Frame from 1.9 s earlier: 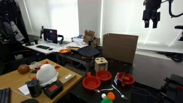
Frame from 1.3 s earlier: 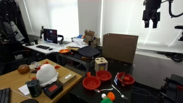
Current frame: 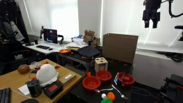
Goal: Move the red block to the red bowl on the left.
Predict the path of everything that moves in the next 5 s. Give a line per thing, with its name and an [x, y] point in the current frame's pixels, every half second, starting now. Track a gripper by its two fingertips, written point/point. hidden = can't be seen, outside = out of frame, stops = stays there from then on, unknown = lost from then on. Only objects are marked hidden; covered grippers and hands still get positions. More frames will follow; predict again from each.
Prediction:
gripper: [154, 28]/[147, 28] [152, 30]/[145, 30] [143, 36]/[137, 36] [138, 45]/[134, 46] [138, 52]/[134, 53] [135, 58]/[132, 61] [135, 61]/[132, 65] [131, 66]/[131, 70] [130, 71]/[129, 75] [127, 72]/[126, 75] [128, 74]/[127, 78]

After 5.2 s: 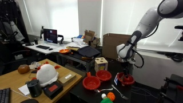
gripper: [128, 74]/[127, 78] [128, 76]/[128, 80] [128, 77]/[128, 81] [128, 76]/[128, 80] [128, 75]/[128, 78] [128, 75]/[127, 78] [128, 74]/[128, 78] [128, 76]/[127, 80] [128, 77]/[127, 81] [127, 78]/[127, 81] [127, 76]/[127, 79]

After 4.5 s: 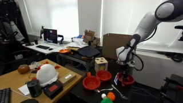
red block: [126, 79] [127, 76] [128, 73] [124, 68] [118, 67] [112, 67] [107, 66] [101, 68] [97, 71] [93, 76] [92, 81]
gripper: [127, 78]/[127, 81] [127, 77]/[127, 79] [129, 72]/[129, 74] [126, 66]/[125, 68] [119, 64]/[118, 66] [113, 64]/[112, 66] [108, 64]/[108, 66] [102, 63]/[102, 65] [98, 67]/[97, 69] [95, 74]/[94, 77] [94, 81]/[93, 84]

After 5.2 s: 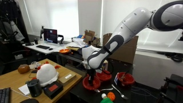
red block: [91, 83] [89, 81] [91, 77] [92, 76] [92, 77] [92, 81] stops
gripper: [93, 81]/[92, 85] [91, 79]/[90, 83] [92, 74]/[91, 78] [94, 74]/[93, 78] [94, 75]/[93, 79] [95, 74]/[93, 79] [97, 71]/[94, 77] [103, 64]/[100, 69] [113, 58]/[108, 60] [120, 53]/[114, 54] [127, 48]/[121, 49]

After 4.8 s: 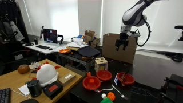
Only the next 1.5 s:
gripper: [123, 50]/[117, 51] [132, 45]/[127, 46] [136, 38]/[131, 40] [136, 34]/[132, 36]

